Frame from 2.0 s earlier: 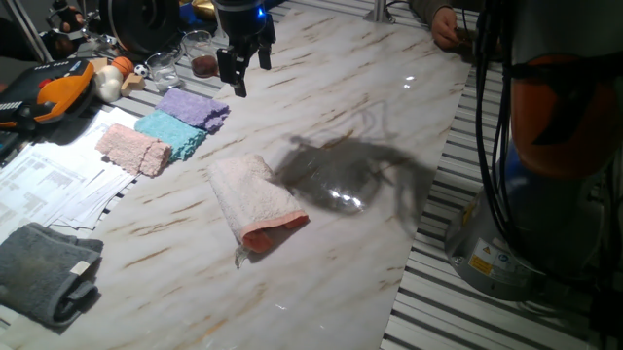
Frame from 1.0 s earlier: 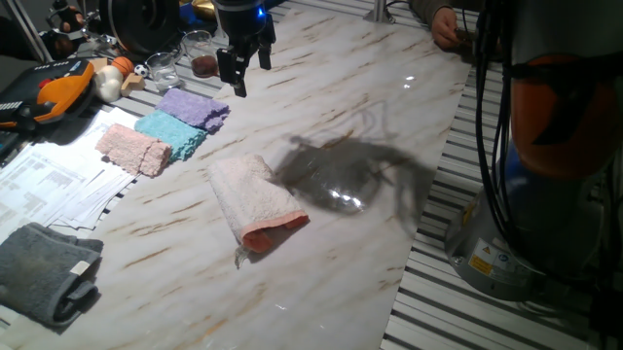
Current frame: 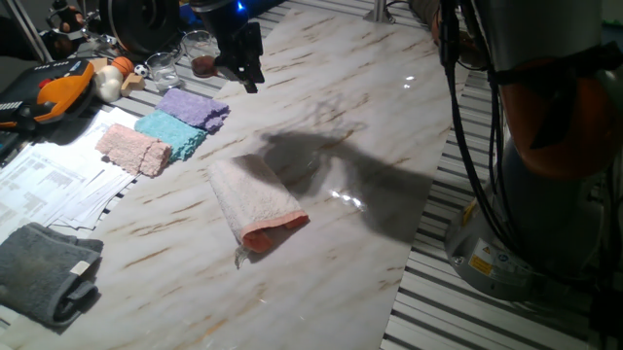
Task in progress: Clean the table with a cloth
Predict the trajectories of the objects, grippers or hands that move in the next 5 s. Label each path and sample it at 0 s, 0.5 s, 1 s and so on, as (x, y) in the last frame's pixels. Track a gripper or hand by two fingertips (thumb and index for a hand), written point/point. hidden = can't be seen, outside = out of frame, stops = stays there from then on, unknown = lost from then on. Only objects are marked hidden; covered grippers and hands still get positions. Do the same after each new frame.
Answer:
gripper: (252, 92)/(260, 81) (256, 87)/(256, 87) (256, 87)/(256, 87) (256, 87)/(256, 87) (256, 87)/(256, 87) (256, 87)/(256, 87) (256, 87)/(256, 87) (256, 87)/(256, 87) (255, 88)/(255, 88) (255, 89)/(256, 88) (241, 124)/(250, 117)

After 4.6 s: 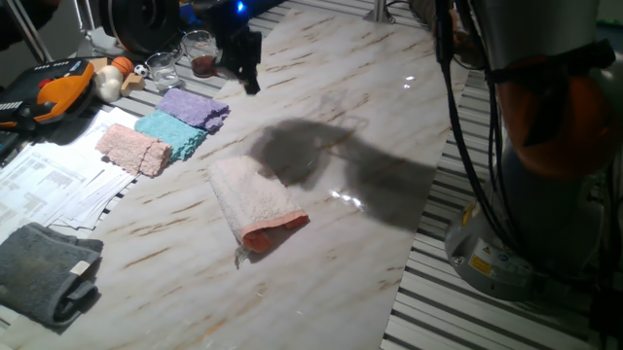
pale pink cloth with orange trim: (256, 203) (256, 203) (256, 203) (256, 203) (256, 204) (256, 205) (253, 198) (253, 185) (256, 170) (259, 156) (268, 147)
human hand on the left: outside outside (64, 23)/(53, 29) (64, 25)/(53, 31) (66, 29)/(53, 35) (67, 30)/(54, 36) (65, 27)/(51, 33) (67, 22)/(53, 29) (71, 17)/(56, 24) (75, 13)/(60, 20) (81, 9)/(65, 17)
human hand on the right: (470, 48)/(467, 56) (464, 46)/(460, 54) (458, 44)/(453, 52) (455, 42)/(450, 50) (454, 42)/(449, 50) (454, 42)/(449, 50) (454, 42)/(449, 50) (455, 42)/(451, 50) (458, 43)/(454, 51) stops
gripper: (252, 94)/(254, 92) (241, 132)/(251, 124) (229, 170)/(245, 158) (221, 186)/(247, 169) (222, 196)/(248, 179) (228, 206)/(248, 190) (231, 197)/(239, 189) (231, 181)/(235, 176) (232, 167)/(236, 162) (240, 153)/(243, 147) (251, 139)/(253, 134)

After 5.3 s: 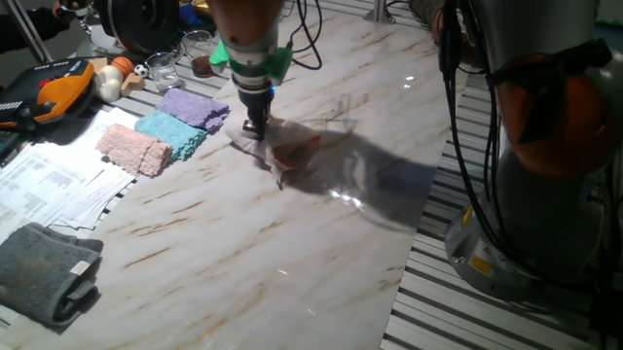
pale pink cloth with orange trim: (274, 142) (287, 137) (291, 138) (280, 143) (275, 162) (274, 178) (274, 168) (282, 152) (297, 140) (308, 135) (305, 137)
human hand on the left: (86, 9)/(70, 17) (92, 6)/(77, 14) (93, 8)/(78, 16) (86, 11)/(71, 19) (79, 18)/(64, 26) (76, 24)/(60, 32) (80, 18)/(64, 26) (88, 12)/(72, 20) (95, 8)/(80, 16) (97, 4)/(83, 12) outside
gripper: (259, 137)/(261, 132) (271, 131)/(273, 126) (279, 132)/(280, 127) (264, 142)/(266, 137) (255, 155)/(258, 150) (253, 173)/(257, 168) (255, 165)/(258, 159) (264, 150)/(267, 144) (280, 134)/(282, 129) (293, 129)/(295, 124) (287, 121)/(290, 116)

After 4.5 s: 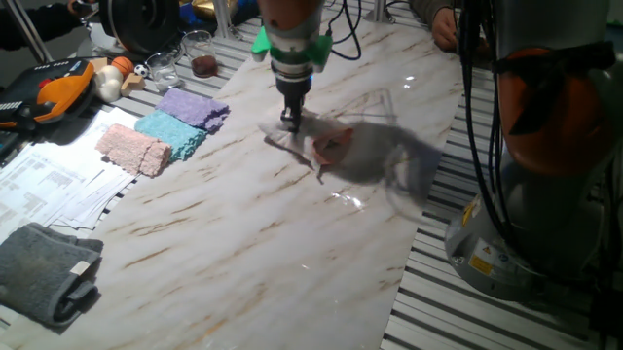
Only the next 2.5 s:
gripper: (293, 129)/(295, 124) (287, 121)/(290, 116) (271, 123)/(281, 112) (261, 117)/(266, 113) (253, 118)/(253, 118) (247, 139)/(247, 139)

